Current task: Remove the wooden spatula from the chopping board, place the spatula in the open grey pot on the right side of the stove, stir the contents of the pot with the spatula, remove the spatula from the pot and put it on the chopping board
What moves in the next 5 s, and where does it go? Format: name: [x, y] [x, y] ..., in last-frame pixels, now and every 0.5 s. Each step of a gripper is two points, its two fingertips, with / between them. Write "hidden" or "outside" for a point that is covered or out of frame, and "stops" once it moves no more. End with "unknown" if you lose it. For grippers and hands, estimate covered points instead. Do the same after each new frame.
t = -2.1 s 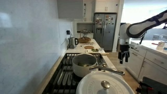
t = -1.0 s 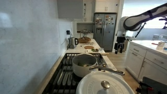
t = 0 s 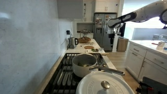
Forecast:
gripper: [112, 46]/[112, 47] [109, 46]/[111, 47] [109, 47]/[111, 48] [109, 48]/[110, 50] [108, 50]/[110, 52] [107, 52]/[109, 55] [105, 53]/[108, 56] [105, 53]/[107, 55] [106, 54]/[106, 55] [106, 54]/[106, 55] [106, 52]/[106, 53]

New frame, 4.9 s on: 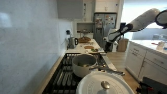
wooden spatula: [97, 52] [96, 49] [97, 42] [98, 40] [102, 41] [108, 44] [111, 45] [113, 47] [114, 47] [112, 46] [108, 48]
gripper: [106, 52]/[106, 53] [105, 49]/[106, 50] [106, 43]/[106, 43] [108, 39]/[109, 40] [113, 40]/[114, 41] [120, 41]/[122, 41] [122, 41]/[124, 42] [123, 41]/[125, 41] [123, 41]/[126, 42] [123, 41]/[125, 42] [116, 39]/[119, 40]

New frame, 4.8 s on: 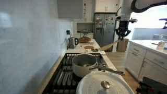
wooden spatula: [110, 45] [106, 51] [102, 53] [100, 56] [97, 56] [95, 56] [93, 55] [93, 55] [93, 56] [93, 57] [92, 58]
gripper: [119, 39]/[122, 40] [114, 41]/[117, 42] [110, 43]/[113, 44] [107, 44]/[110, 45] [108, 46]/[110, 47] [106, 45]/[108, 47] [104, 44]/[107, 45] [104, 44]/[106, 45] [103, 44]/[106, 45] [103, 44]/[105, 45] [102, 45]/[105, 46]

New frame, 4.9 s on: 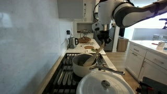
wooden spatula: [93, 57] [87, 58] stops
gripper: [102, 44]/[105, 46] [99, 43]/[106, 46] [100, 40]/[108, 43] [99, 33]/[109, 35] [100, 28]/[111, 29] [101, 28]/[112, 28] [101, 27]/[112, 27] [93, 35]/[103, 35] [84, 37]/[93, 38] [83, 41]/[91, 41] [82, 43]/[91, 43]

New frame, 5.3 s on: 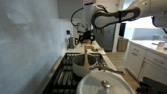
wooden spatula: [86, 58] [86, 58] [86, 58] [86, 58] [86, 57] [86, 57] [85, 57] [83, 57] stops
gripper: [82, 44]/[90, 44] [82, 47]/[90, 46] [83, 49]/[88, 48] [82, 49]/[88, 48] [84, 48]/[86, 48] [84, 48]/[86, 48] [82, 48]/[84, 48] [79, 46]/[82, 46] [75, 46]/[78, 45] [75, 44]/[78, 44] [78, 43]/[80, 43]

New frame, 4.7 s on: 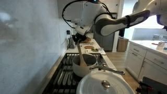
gripper: [76, 44]/[78, 43] [79, 42]/[82, 42] [83, 40]/[85, 40] [83, 40]/[86, 40] [84, 45]/[86, 44] [89, 46]/[91, 45] [84, 45]/[91, 44] [77, 48]/[85, 46] [75, 49]/[82, 47] [75, 48]/[83, 47] [77, 48]/[85, 46]

